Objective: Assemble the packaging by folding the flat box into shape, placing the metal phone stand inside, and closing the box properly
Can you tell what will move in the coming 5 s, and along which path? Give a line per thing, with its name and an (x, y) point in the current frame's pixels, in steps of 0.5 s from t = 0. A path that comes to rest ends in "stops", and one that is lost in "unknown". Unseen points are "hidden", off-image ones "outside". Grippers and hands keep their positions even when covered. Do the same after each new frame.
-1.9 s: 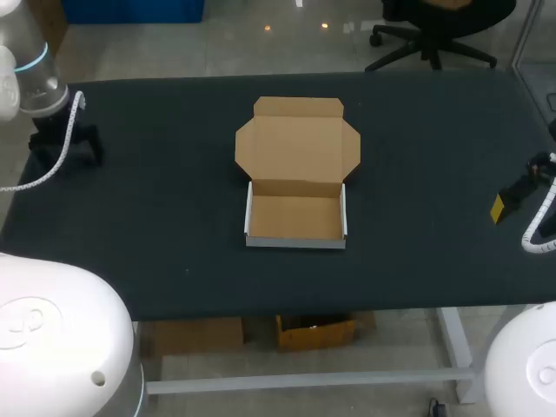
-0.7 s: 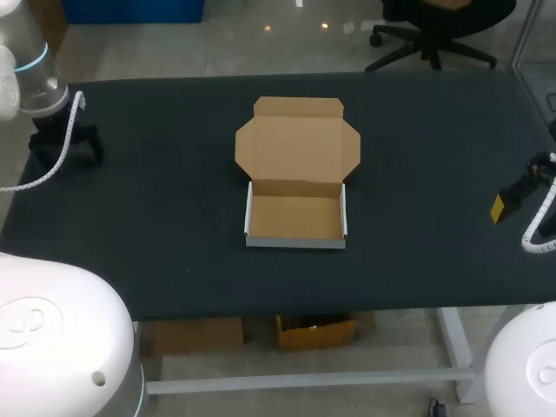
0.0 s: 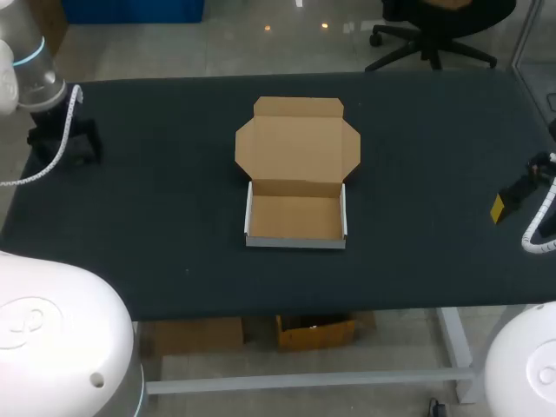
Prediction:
dark metal phone stand: (74, 154) (74, 154) (74, 154) (74, 154) (74, 154) (74, 154) (74, 154) (75, 154) (76, 155) (78, 156) (87, 153)
robot's left gripper: (75, 156) (75, 151) (73, 150) (71, 150) (73, 150) (72, 150) (73, 150) (72, 149) (72, 150) (75, 145) (86, 142)

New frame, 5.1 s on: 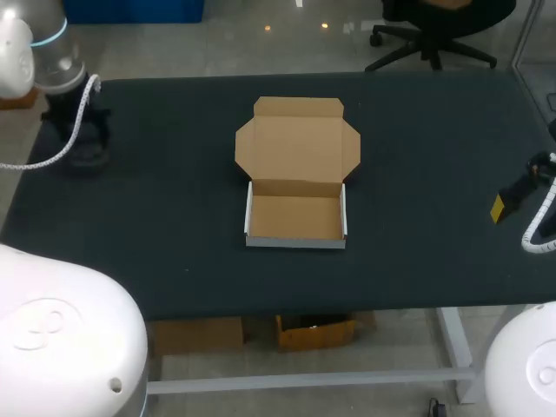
dark metal phone stand: (89, 152) (98, 147) (99, 147) (106, 148) (116, 152) (129, 157) (133, 158) (156, 161) (177, 165) (199, 171) (211, 175)
robot's left gripper: (88, 140) (99, 136) (100, 134) (101, 135) (121, 139) (136, 146) (137, 146) (164, 149) (182, 155) (209, 162) (218, 165)
robot's right gripper: (527, 222) (535, 207) (543, 212) (543, 207) (539, 209) (531, 214) (530, 214) (510, 219) stops

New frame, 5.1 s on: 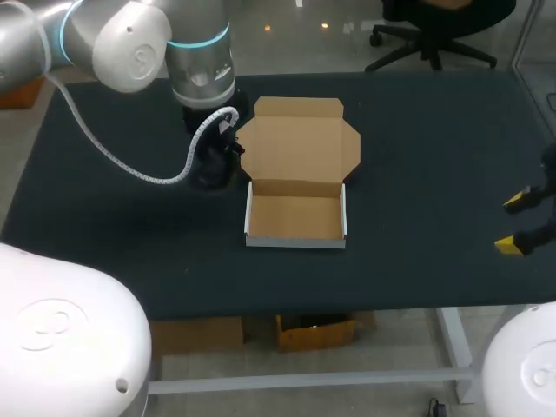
dark metal phone stand: (213, 175) (213, 175) (236, 177) (261, 189) (285, 200) (296, 208) (298, 214) stops
robot's left gripper: (218, 165) (218, 165) (243, 168) (270, 179) (291, 189) (304, 197) (304, 203) (306, 204) (306, 203) (307, 202) (309, 209)

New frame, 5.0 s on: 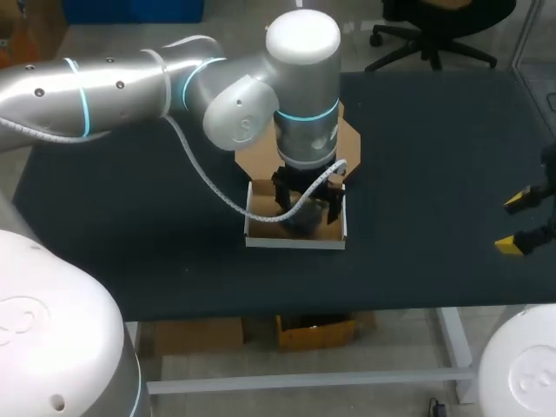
cardboard box: (297, 172) (297, 172) (297, 172) (297, 172) (297, 172) (297, 172) (298, 179) (300, 185) (300, 191) stops
dark metal phone stand: (301, 216) (301, 216) (301, 216) (301, 216) (301, 216) (301, 216) (302, 223) (303, 230) (304, 236) stops
robot's left gripper: (309, 209) (309, 209) (309, 209) (310, 214) (308, 217) (305, 225) (309, 237) (314, 249) (318, 258) (317, 258) (309, 237)

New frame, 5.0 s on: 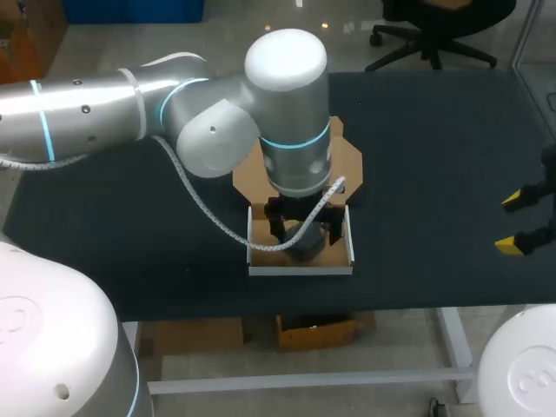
robot's left gripper: (309, 237) (281, 213) (268, 199) (268, 198) (262, 187) (226, 176) (216, 169) (219, 166) (221, 161) (230, 154) (241, 158)
robot's right gripper: (509, 222) (509, 222) (509, 222) (509, 222) (507, 214) (495, 196) (486, 187) (481, 184) (480, 183) (475, 176) (466, 171)

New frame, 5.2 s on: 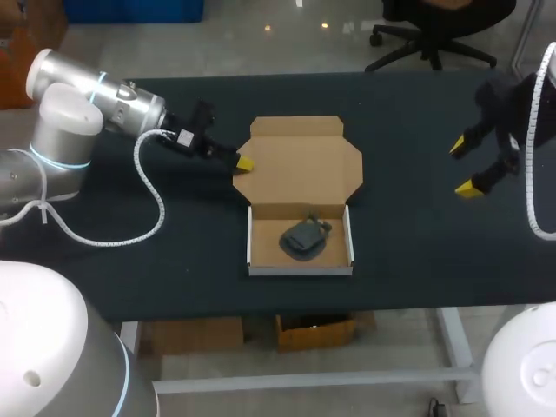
robot's left gripper: (246, 159) (253, 165) (255, 167) (255, 167) (256, 168) (258, 167) (258, 168) (258, 170) (258, 170) (258, 170) (259, 175)
robot's right gripper: (462, 169) (457, 168) (455, 168) (454, 169) (454, 169) (453, 167) (453, 166) (445, 157) (423, 138) (404, 127) (403, 128)

